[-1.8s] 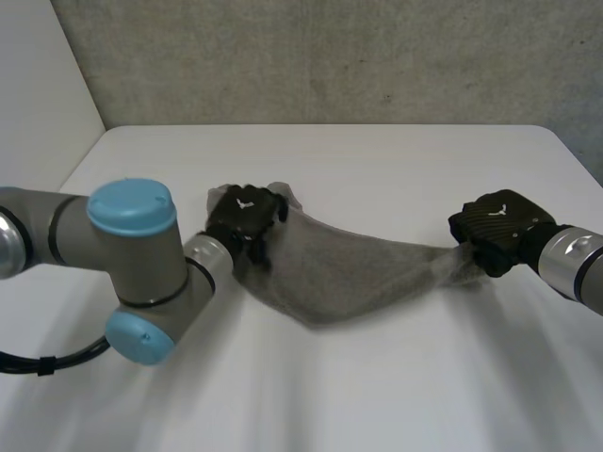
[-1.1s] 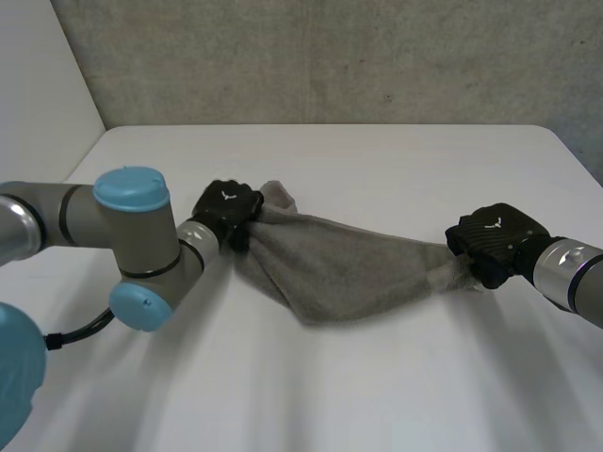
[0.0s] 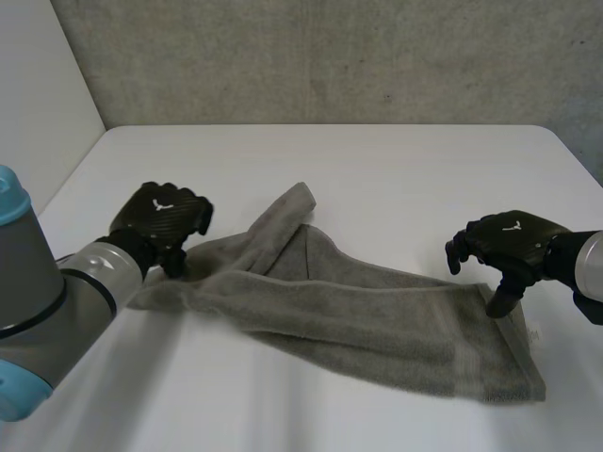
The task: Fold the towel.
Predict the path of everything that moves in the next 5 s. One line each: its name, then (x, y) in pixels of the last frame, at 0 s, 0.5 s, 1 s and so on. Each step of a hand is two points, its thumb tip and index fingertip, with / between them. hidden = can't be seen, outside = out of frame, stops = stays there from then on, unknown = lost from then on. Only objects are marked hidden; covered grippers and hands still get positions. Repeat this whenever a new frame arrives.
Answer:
gray towel: (350, 312) (350, 312) (350, 312) (350, 312) (350, 312) (354, 246) (360, 136) (327, 149) (311, 208) (331, 230) (347, 258)
left black robot hand: (175, 273)/(203, 232) (143, 291)/(169, 252) (149, 304)/(173, 273) (149, 304)/(173, 275) (149, 304)/(172, 276) (148, 221)/(168, 195) (147, 82)/(161, 60) (154, 141)/(168, 118) (146, 245)/(166, 212) (124, 252)/(150, 208) (152, 249)/(177, 212)
right black robot hand: (494, 313)/(454, 270) (505, 322)/(470, 276) (501, 318)/(468, 273) (499, 309)/(467, 273) (497, 299)/(467, 273) outside outside (459, 220)/(434, 192) (490, 241)/(465, 210) (556, 216)/(534, 189) (554, 211)/(531, 187)

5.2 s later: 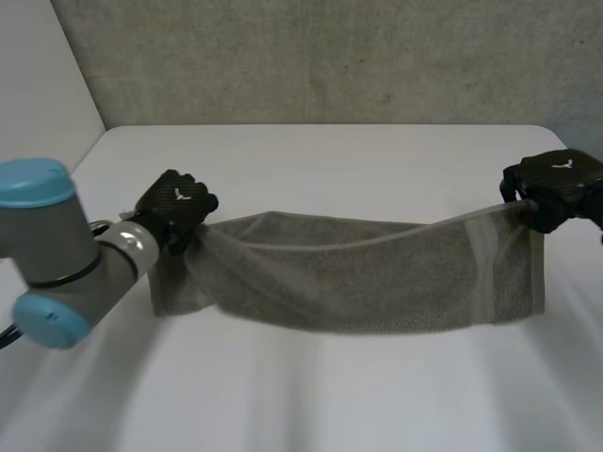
gray towel: (351, 273) (355, 258) (354, 254) (352, 257) (349, 259) (347, 257) (368, 262) (395, 269) (365, 272) (361, 272) (341, 269)
left black robot hand: (176, 251)/(200, 222) (204, 236)/(223, 211) (204, 246)/(223, 215) (186, 273)/(209, 229) (172, 294)/(197, 241) (174, 289)/(194, 252) (175, 281)/(197, 227) (175, 273)/(202, 193) (196, 279)/(229, 188) (234, 292)/(271, 201) (242, 285)/(279, 192)
right black robot hand: (533, 224)/(509, 201) (518, 214)/(501, 188) (516, 231)/(499, 199) (521, 266)/(502, 224) (528, 294)/(507, 248) (539, 291)/(520, 266) (520, 253)/(500, 226) (495, 207)/(471, 172) (324, 268)/(298, 239) (428, 309)/(400, 267) (386, 298)/(357, 261)

